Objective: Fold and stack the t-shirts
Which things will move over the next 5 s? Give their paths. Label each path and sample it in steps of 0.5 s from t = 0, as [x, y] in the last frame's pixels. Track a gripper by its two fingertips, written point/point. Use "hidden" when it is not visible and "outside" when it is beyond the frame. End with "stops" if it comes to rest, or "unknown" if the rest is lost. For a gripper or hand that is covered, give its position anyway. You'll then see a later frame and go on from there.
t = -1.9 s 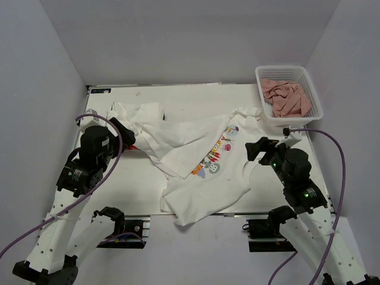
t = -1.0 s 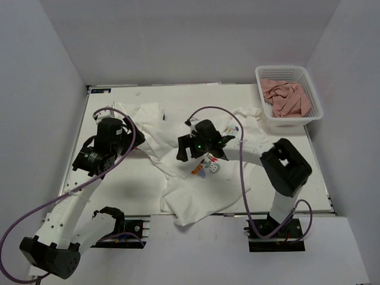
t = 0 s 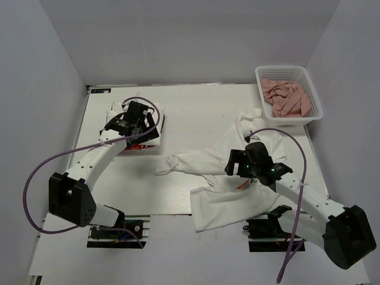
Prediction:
white t-shirt with cartoon print: [232, 174] [232, 174] [232, 174] [232, 174] [232, 174] [232, 174] [232, 174] [232, 174] [232, 174] [226, 167] [216, 149]
stack of folded t-shirts: [135, 126] [135, 126] [132, 124] [119, 108] [111, 97] stops
robot's left gripper: [135, 143]/[154, 136] [122, 132]/[140, 125] [113, 129]/[128, 122] [97, 107]/[112, 100] [95, 100]/[111, 95] [105, 93]/[122, 88] [127, 106]/[143, 102] [139, 100]/[155, 94] [189, 155]/[206, 159] [189, 156]/[189, 156] [175, 144]/[178, 144]
robot's right gripper: [225, 169]/[242, 171] [220, 173]/[235, 171] [218, 169]/[234, 167] [215, 158]/[231, 157] [213, 154]/[228, 153] [216, 150]/[232, 149] [219, 152]/[235, 151] [231, 147]/[248, 149] [250, 164]/[268, 170] [240, 159]/[257, 164] [218, 128]/[233, 127]

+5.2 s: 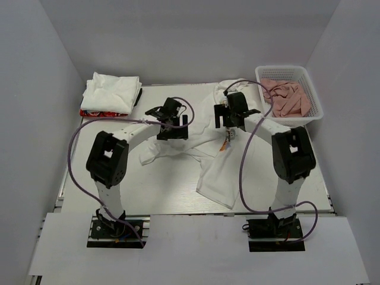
white t-shirt with cartoon print: [214, 141] [215, 139] [215, 139] [215, 138] [216, 129] [214, 114] [191, 127] [182, 153] [198, 166] [204, 156] [205, 156]
robot's left gripper: [168, 139]/[185, 139] [136, 169]/[155, 164] [138, 159]/[153, 156] [150, 156]/[150, 156] [160, 132]/[160, 132] [119, 68]/[119, 68] [13, 76]/[13, 76] [66, 62]/[66, 62] [143, 104]/[143, 104] [150, 105]/[164, 95] [131, 130]/[150, 123]
robot's right gripper: [217, 124]/[233, 122] [215, 152]/[233, 147] [215, 188]/[231, 181] [220, 200]/[228, 196] [225, 159]/[225, 159] [281, 86]/[281, 86] [342, 66]/[342, 66] [319, 48]/[319, 48] [252, 80]/[252, 80] [231, 82]/[248, 78] [216, 125]/[234, 123]

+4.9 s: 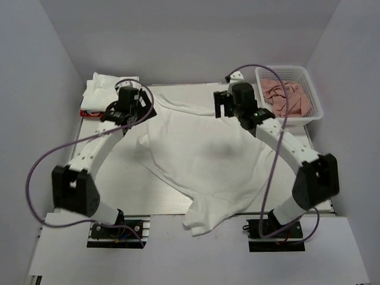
white t-shirt with cartoon print: [205, 156] [205, 156] [205, 156] [206, 155] [208, 154] [213, 154] [214, 156] [208, 157] [207, 157] [207, 156] [208, 146]
robot's left gripper: [135, 120]/[153, 112] [132, 153]/[150, 149] [135, 153]/[145, 153] [133, 151]/[133, 151] [122, 169]/[136, 158] [133, 147]/[148, 141] [137, 149]/[137, 149] [122, 192]/[127, 186] [119, 187]/[131, 170] [124, 172]/[138, 157] [143, 146]/[156, 134]
robot's right gripper: [217, 108]/[235, 104] [223, 156]/[241, 156] [228, 163]/[246, 165] [230, 160]/[247, 163] [234, 158]/[251, 162] [238, 155]/[254, 161] [242, 154]/[258, 160] [243, 153]/[259, 160] [245, 154]/[261, 159] [241, 157]/[257, 162] [238, 140]/[254, 145]

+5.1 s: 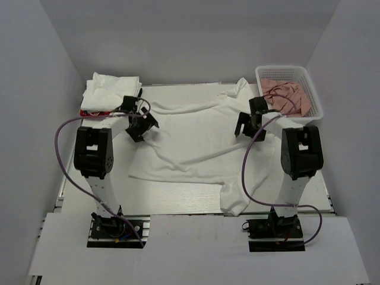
white t-shirt with cartoon print: [208, 144] [207, 133] [207, 132] [207, 132] [207, 133] [206, 131] [203, 118] [207, 115] [197, 139] [192, 153] [199, 160]
robot's left gripper: [145, 139]/[158, 128] [140, 139]/[154, 128] [128, 157]/[144, 146] [126, 170]/[141, 157] [125, 171]/[139, 158] [130, 168]/[135, 163] [134, 143]/[134, 143] [77, 70]/[77, 70] [29, 73]/[29, 73] [109, 74]/[109, 74] [131, 118]/[142, 110]
robot's right gripper: [237, 136]/[253, 141] [230, 128]/[247, 128] [230, 181]/[248, 179] [229, 200]/[248, 199] [242, 198]/[242, 198] [248, 199]/[248, 199] [247, 143]/[247, 143] [309, 81]/[309, 81] outside [256, 46]/[256, 46] [229, 94]/[245, 89]

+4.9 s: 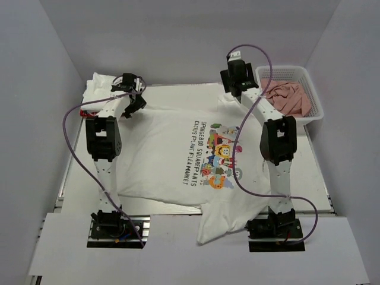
white t-shirt with cartoon print: [199, 160] [199, 158] [200, 153] [201, 140] [201, 135] [201, 135] [201, 135] [201, 135] [200, 132] stops
robot's left gripper: [131, 116]/[142, 108] [131, 115]/[147, 105] [149, 134]/[165, 128] [148, 126]/[163, 119] [140, 127]/[157, 118] [124, 185]/[139, 172] [138, 180]/[138, 180] [136, 174]/[136, 174] [133, 166]/[139, 160] [136, 180]/[138, 179] [139, 166]/[139, 166]
robot's right gripper: [232, 85]/[249, 81] [232, 122]/[250, 121] [236, 147]/[253, 148] [228, 112]/[244, 111] [228, 114]/[245, 111] [235, 164]/[253, 167] [235, 188]/[253, 193] [246, 185]/[246, 185] [243, 163]/[243, 163] [244, 166]/[244, 166] [245, 156]/[245, 156]

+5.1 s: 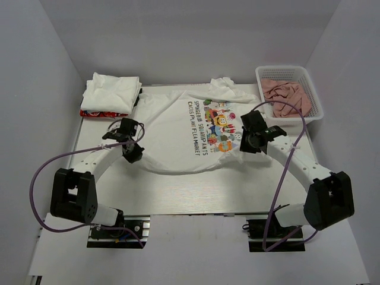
white t-shirt with cartoon print: [199, 129] [200, 123] [200, 122] [200, 122] [200, 122] [200, 122] [199, 121] [199, 121] [201, 135] [201, 157] [201, 157]
robot's left gripper: [139, 158]/[139, 158] [134, 143]/[135, 143] [124, 137]/[136, 123] [124, 141]/[136, 128] [126, 144]/[138, 131] [131, 141]/[144, 128] [140, 147]/[153, 136] [139, 148]/[153, 136] [135, 161]/[149, 149] [126, 181]/[141, 167] [125, 138]/[138, 126]
robot's right gripper: [245, 149]/[245, 149] [243, 128]/[243, 128] [230, 122]/[247, 124] [222, 134]/[237, 136] [222, 98]/[237, 101] [225, 117]/[242, 118] [228, 103]/[244, 106] [224, 122]/[240, 122] [228, 156]/[244, 159] [231, 178]/[248, 181] [229, 124]/[247, 127]

